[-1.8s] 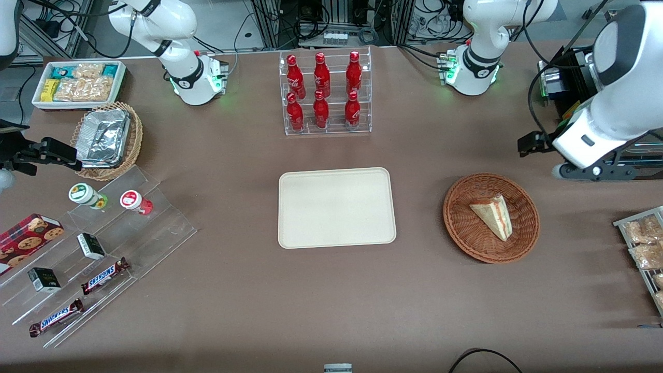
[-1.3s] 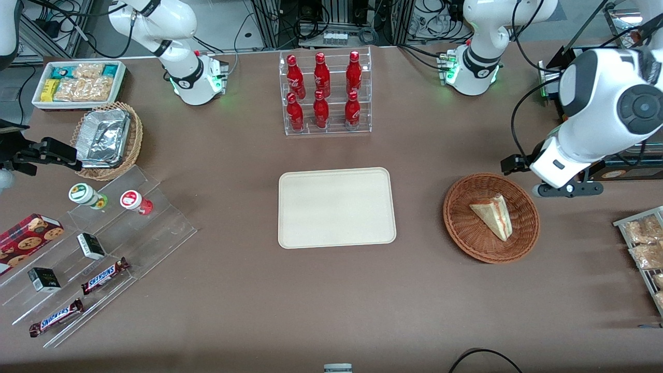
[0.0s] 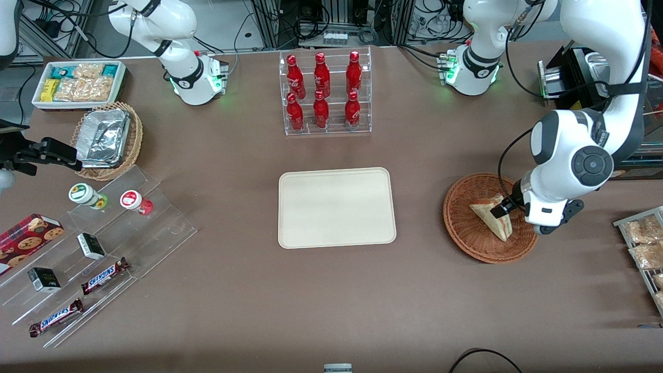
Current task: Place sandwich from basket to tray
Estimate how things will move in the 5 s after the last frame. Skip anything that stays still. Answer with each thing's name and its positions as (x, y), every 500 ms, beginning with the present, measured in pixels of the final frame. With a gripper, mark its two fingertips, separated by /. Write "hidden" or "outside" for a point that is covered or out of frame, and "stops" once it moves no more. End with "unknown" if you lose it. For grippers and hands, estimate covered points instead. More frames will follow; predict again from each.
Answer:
wedge sandwich: (494, 216) (494, 216) (494, 216) (494, 215) (499, 213) (476, 212) (433, 210) (384, 208) (349, 207) (341, 208) (340, 208)
gripper: (496, 211)/(519, 193) (489, 215)/(512, 198) (487, 216)/(507, 199) (490, 214)/(502, 203) (500, 208)/(506, 202) (483, 204)/(488, 201) (430, 197)/(436, 195) (376, 193)/(382, 192) (348, 194)/(354, 194) (340, 200)/(346, 200) (340, 201)/(345, 201)

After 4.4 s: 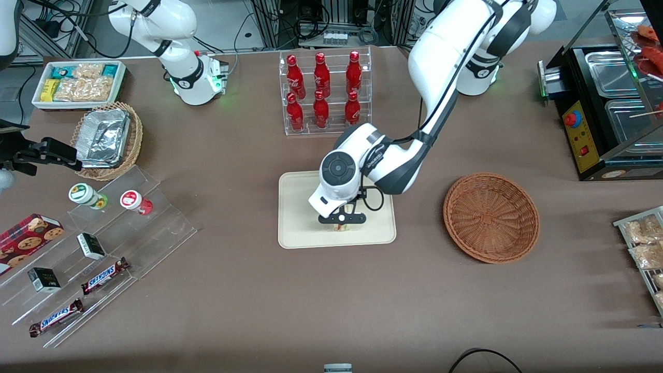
gripper: (342, 199)/(347, 199) (339, 201)/(344, 200) (341, 200)/(346, 200) (340, 200)/(346, 200) (337, 200)/(346, 199) (327, 201)/(354, 199) (327, 193)/(357, 191) (343, 193)/(375, 192) (385, 214)/(419, 209) (431, 223)/(467, 216) (464, 201)/(500, 193)

